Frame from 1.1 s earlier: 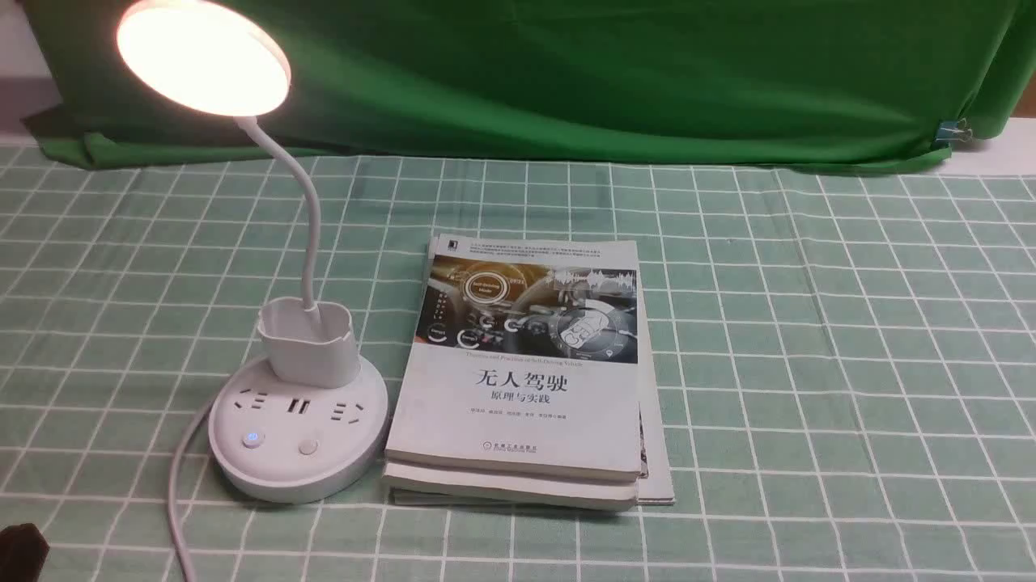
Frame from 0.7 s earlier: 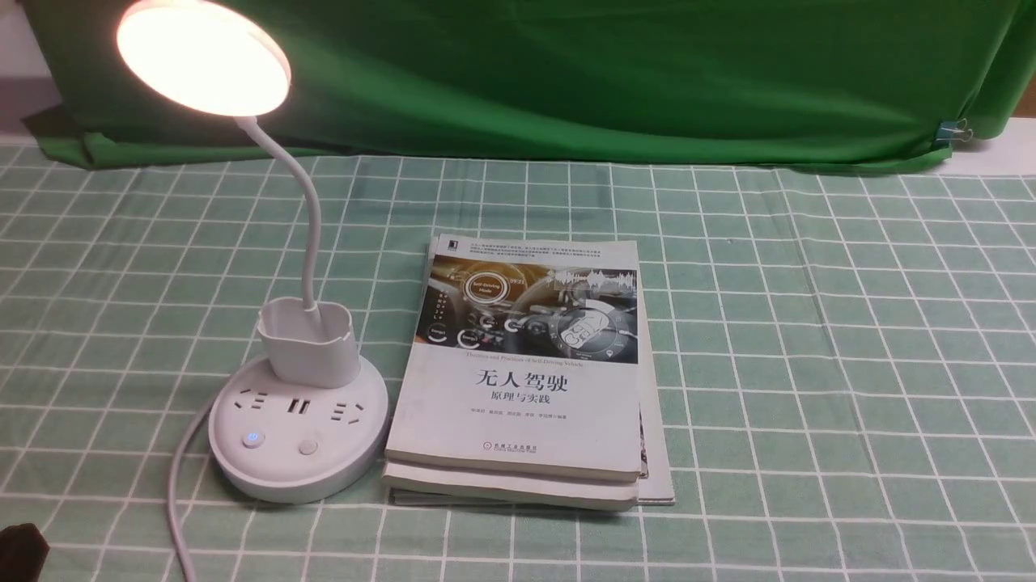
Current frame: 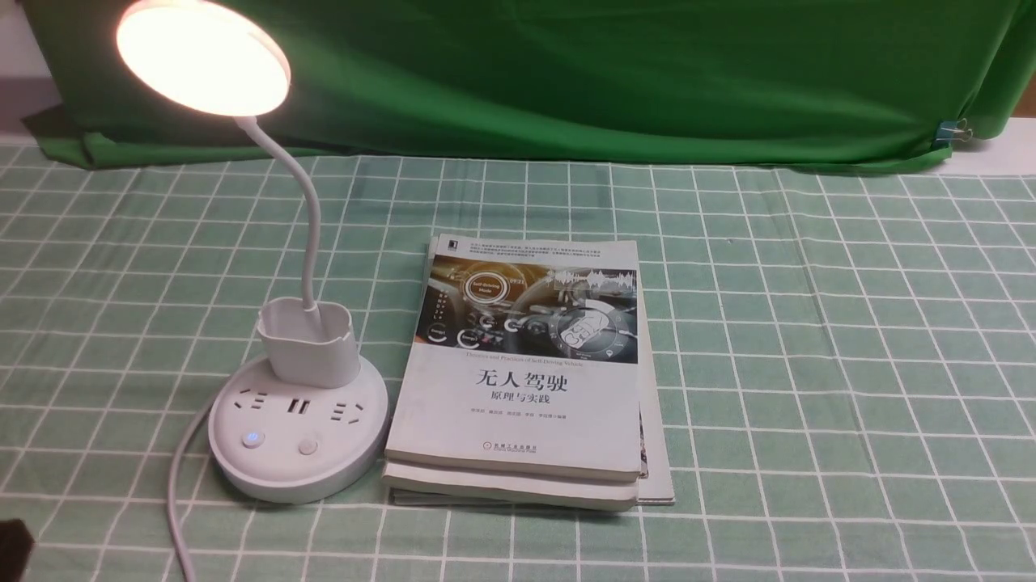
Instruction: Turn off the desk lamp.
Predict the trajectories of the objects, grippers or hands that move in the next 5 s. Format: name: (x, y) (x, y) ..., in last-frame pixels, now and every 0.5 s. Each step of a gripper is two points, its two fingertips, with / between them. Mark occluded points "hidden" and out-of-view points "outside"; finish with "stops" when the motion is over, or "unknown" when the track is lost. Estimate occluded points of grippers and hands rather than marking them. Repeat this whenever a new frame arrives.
robot's left gripper: outside outside outside (69, 458)/(69, 458) (225, 504)/(225, 504) (267, 450)/(267, 450) (315, 449)/(315, 449) (321, 456)/(321, 456) (308, 398)/(308, 398) (143, 385)/(143, 385) (75, 463)/(75, 463)

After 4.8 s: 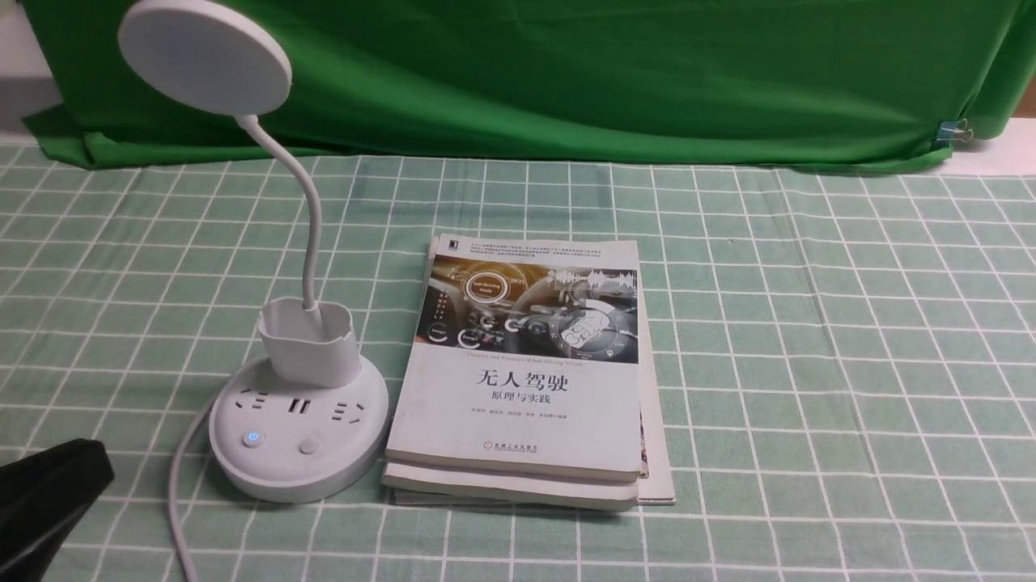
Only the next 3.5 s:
robot's left gripper: (79, 466)/(79, 466) (74, 459)/(74, 459) outside outside (20, 553)/(20, 553) stops

